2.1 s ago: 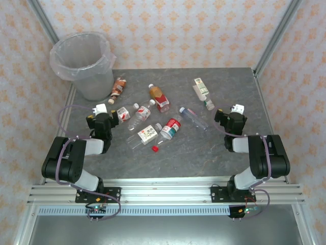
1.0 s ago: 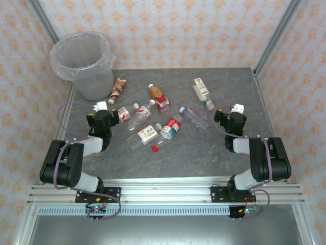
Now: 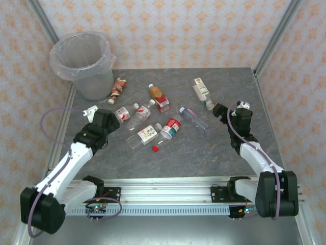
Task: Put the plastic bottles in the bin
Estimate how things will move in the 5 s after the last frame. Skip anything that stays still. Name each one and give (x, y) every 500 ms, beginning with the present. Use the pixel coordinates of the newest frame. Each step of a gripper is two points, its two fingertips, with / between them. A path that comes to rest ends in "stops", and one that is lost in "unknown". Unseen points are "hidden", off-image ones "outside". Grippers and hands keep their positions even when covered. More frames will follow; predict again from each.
clear bottle with red-and-white label: (125, 113) (125, 113) (125, 110) (124, 107) (124, 104) (123, 103) (122, 102) (125, 95) (117, 68) (97, 44) (80, 28)
robot's left gripper: (93, 127)/(111, 119) (96, 122)/(114, 116) (97, 122)/(116, 121) (100, 120)/(118, 122) (105, 118)/(121, 121) (110, 118)/(124, 121) (115, 118)/(125, 121) (117, 113)/(127, 115) (114, 91)/(124, 91) (101, 69)/(111, 66) (82, 47)/(92, 43)
robot's right gripper: (218, 106)/(232, 113) (216, 104)/(230, 111) (214, 101)/(229, 105) (212, 100)/(227, 104) (210, 100)/(226, 104) (212, 101)/(228, 105) (213, 103)/(229, 107) (200, 106)/(215, 107) (199, 103)/(214, 105) stops

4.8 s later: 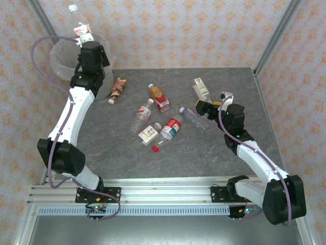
clear bottle with red-and-white label: (83, 31) (76, 23) hidden hidden hidden hidden hidden (88, 76) stops
bluish clear bottle: (195, 119) (195, 119) (195, 119) (195, 119) (195, 119) (194, 119) (193, 118) (192, 118) (194, 115) (196, 111) (190, 101)
robot's left gripper: (87, 54)/(97, 50) (79, 46)/(89, 42) (78, 53)/(89, 49) (82, 57)/(96, 51) (87, 57)/(103, 49) (84, 53)/(100, 43) (100, 76)/(112, 65) (111, 87)/(126, 82) (110, 92)/(125, 87) (112, 94)/(127, 89) (133, 101)/(147, 95)
robot's right gripper: (199, 101)/(213, 103) (200, 101)/(214, 103) (202, 101)/(217, 103) (203, 104)/(218, 106) (202, 107)/(217, 110) (204, 116)/(221, 118) (193, 127)/(209, 125) (195, 129)/(207, 125) (199, 130)/(207, 127) (201, 126)/(209, 124) (195, 116)/(202, 115)

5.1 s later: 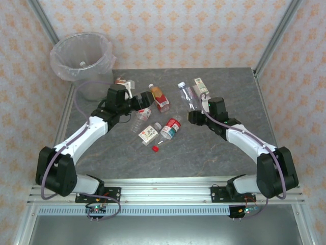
bluish clear bottle: (189, 99) (169, 103) (165, 102) (164, 101) (163, 98) (155, 94) (138, 88) (123, 73) (105, 51) (87, 43) hidden
robot's left gripper: (139, 102)/(153, 97) (158, 98)/(171, 95) (160, 95)/(171, 92) (163, 94)/(171, 92) (162, 93)/(170, 91) (153, 88)/(162, 86) (130, 83)/(140, 81) (113, 62)/(124, 59) (89, 37)/(101, 34) (71, 31)/(82, 26) (79, 43)/(88, 38)
robot's right gripper: (190, 115)/(197, 114) (170, 119)/(176, 119) (165, 119)/(171, 119) (163, 119)/(170, 117) (163, 119)/(174, 116) (172, 113)/(187, 111) (180, 109)/(198, 109) (182, 106)/(199, 108) (183, 106)/(200, 109) (185, 106)/(202, 108) (186, 106)/(204, 108)

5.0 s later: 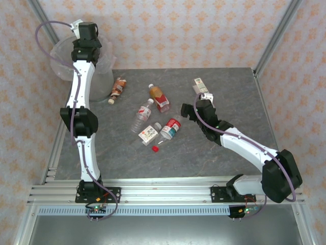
brown coffee bottle: (117, 90) (123, 92) (130, 98) (133, 101) (134, 103) stops
translucent bin with liner: (85, 65) (91, 68) (94, 69) stops
robot's left gripper: (79, 43)/(88, 38) (86, 56)/(94, 51) (88, 63)/(102, 54) (86, 57)/(102, 47) (89, 56)/(105, 45) (87, 71)/(103, 59) (85, 93)/(101, 82) (80, 111)/(96, 99) (75, 111)/(93, 99) (76, 110)/(93, 98) (81, 110)/(98, 98)
robot's right gripper: (186, 106)/(204, 108) (187, 107)/(205, 109) (187, 108)/(205, 110) (186, 109)/(204, 111) (187, 108)/(205, 111) (197, 108)/(214, 111) (203, 107)/(220, 108) (203, 106)/(216, 105) (203, 108)/(213, 105) (204, 106)/(210, 105) (208, 110)/(214, 110)

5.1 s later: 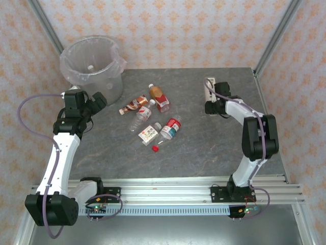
square clear bottle with green neck band: (211, 95) (200, 95) (189, 95) (175, 96) (167, 95) (160, 97) (158, 99) (158, 98) (156, 98) (150, 95) (138, 91)
robot's left gripper: (83, 109)/(100, 98) (90, 107)/(105, 95) (106, 107)/(121, 97) (129, 103)/(141, 95) (148, 100)/(162, 93) (151, 94)/(164, 88) (153, 94)/(163, 91) (154, 92)/(163, 90) (152, 93)/(161, 91) (146, 90)/(155, 88) (131, 83)/(141, 79)
robot's right gripper: (208, 109)/(215, 109) (201, 114)/(207, 114) (185, 111)/(190, 111) (173, 112)/(178, 111) (163, 113)/(168, 111) (159, 116)/(163, 114) (159, 119)/(163, 116) (158, 118)/(164, 114) (159, 120)/(170, 111) (162, 116)/(176, 108) (171, 107)/(188, 102)

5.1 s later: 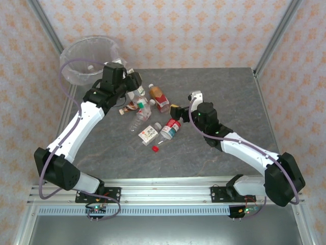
square clear bottle with green neck band: (136, 90) (121, 78) (100, 63) (85, 55) (91, 75) (91, 79) stops
robot's left gripper: (127, 81)/(137, 77) (109, 66)/(121, 63) (70, 38)/(83, 32) (65, 35)/(77, 29) (73, 55)/(87, 49) (77, 55)/(95, 45) (81, 45)/(101, 36) (119, 58)/(141, 62) (132, 77)/(150, 85) (123, 90)/(139, 98) (125, 93)/(136, 102)
robot's right gripper: (173, 105)/(190, 101) (175, 103)/(192, 100) (177, 104)/(195, 101) (179, 104)/(197, 102) (179, 105)/(197, 103) (180, 106)/(197, 104) (180, 106)/(198, 105) (181, 106)/(198, 105) (183, 104)/(200, 105) stops

